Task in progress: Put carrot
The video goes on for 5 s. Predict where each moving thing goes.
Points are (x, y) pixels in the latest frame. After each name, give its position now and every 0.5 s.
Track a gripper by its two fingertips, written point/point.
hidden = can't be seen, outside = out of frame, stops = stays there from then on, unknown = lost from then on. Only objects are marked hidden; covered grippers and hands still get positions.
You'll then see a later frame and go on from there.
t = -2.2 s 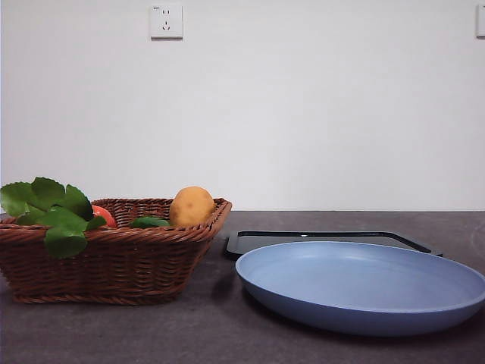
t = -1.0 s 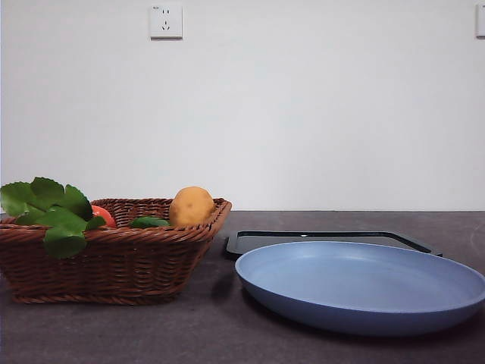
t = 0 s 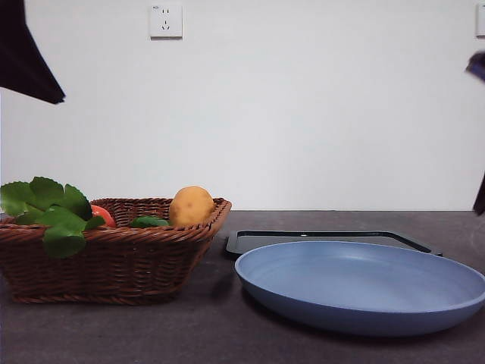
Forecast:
toy carrot with green leaves: (77, 223) (77, 223) (77, 223) (70, 224) (61, 225) (158, 97) (285, 80) (314, 133) (328, 171) (334, 191) (329, 221)
blue plate: (361, 287) (361, 287) (374, 234) (380, 212) (383, 202) (383, 202) (381, 199) (381, 198) (373, 193) (353, 197) (344, 225)
left gripper: (57, 102)/(64, 99) (70, 107)/(97, 80) (56, 151)/(105, 123) (65, 199)/(111, 181) (82, 244)/(118, 238) (189, 120)/(206, 106) (319, 102)/(346, 86) (333, 151)/(373, 145) (322, 130)/(368, 116) (313, 58)/(356, 26) outside
right gripper: (474, 211)/(479, 215) (455, 274)/(478, 280) (473, 234)/(483, 240) (480, 211)/(483, 218) (482, 200)/(483, 208) (481, 199)/(483, 207) (478, 197)/(483, 205) (478, 197)/(483, 205) (466, 190)/(474, 197) (431, 191)/(440, 198) (407, 221)/(414, 228)

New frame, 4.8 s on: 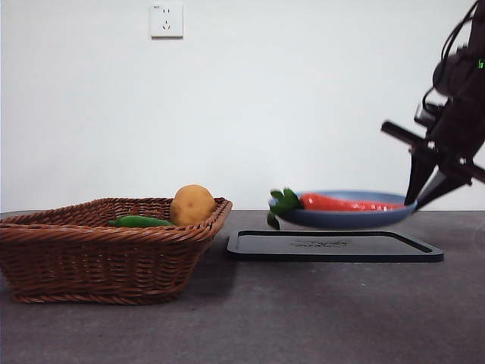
toy carrot with green leaves: (329, 206) (330, 229) stops
blue plate: (343, 209) (345, 233) stops
left gripper: outside outside outside outside outside (39, 11)/(43, 7) (21, 3)/(26, 0) outside outside outside outside
right gripper: (406, 205)/(414, 211) (412, 214)/(427, 224) (426, 138)/(463, 147) (439, 55)/(483, 55) outside (474, 28)/(477, 33) outside outside outside outside outside

